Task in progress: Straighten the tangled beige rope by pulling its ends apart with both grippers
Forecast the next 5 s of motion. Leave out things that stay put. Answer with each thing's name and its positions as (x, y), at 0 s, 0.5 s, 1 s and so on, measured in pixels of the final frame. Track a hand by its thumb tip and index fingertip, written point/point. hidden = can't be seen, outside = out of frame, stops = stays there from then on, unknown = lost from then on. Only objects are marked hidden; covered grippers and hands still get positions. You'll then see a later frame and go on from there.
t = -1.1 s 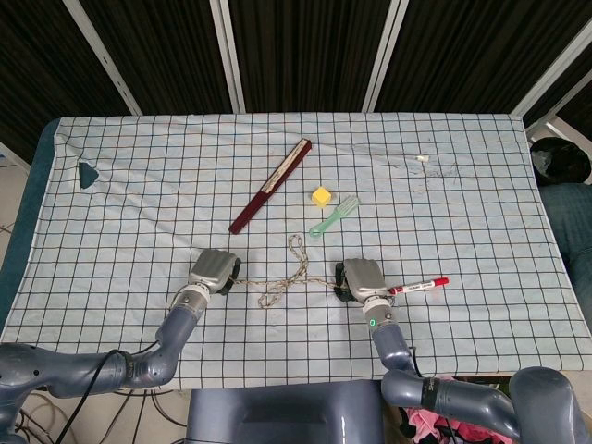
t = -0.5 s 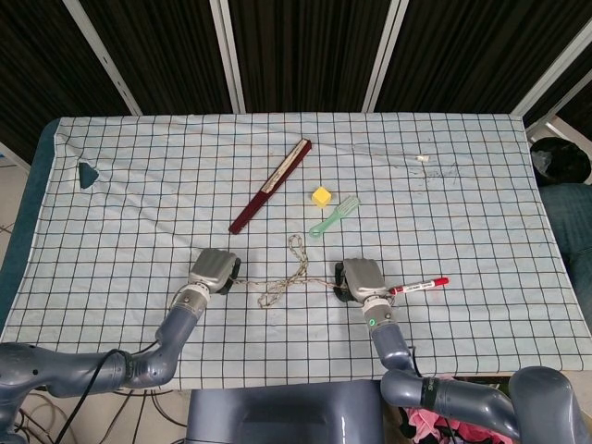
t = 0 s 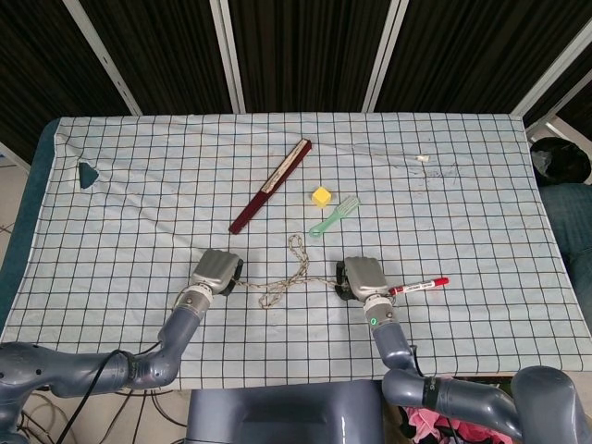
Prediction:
beige rope: (289, 275) (290, 275) (293, 265) (295, 258) (315, 253) (325, 250) (319, 254) (317, 255) (319, 262) (321, 268) (321, 268)
left robot hand: (231, 283)/(236, 280) (232, 281)/(237, 278) (223, 271)/(228, 268) (208, 259)/(213, 255) (182, 244)/(186, 241) (165, 237)/(169, 234) (151, 236)/(155, 233) (144, 242)/(148, 239) (146, 253)/(150, 241) (148, 268)/(154, 219) (153, 257)/(158, 203)
right robot hand: (340, 287)/(339, 282) (342, 285)/(341, 280) (360, 277)/(360, 273) (388, 274)/(389, 269) (427, 266)/(429, 263) (459, 264)/(461, 260) (476, 264)/(479, 259) (483, 266)/(486, 263) (481, 274)/(485, 264) (480, 284)/(487, 243) (496, 267)/(512, 213)

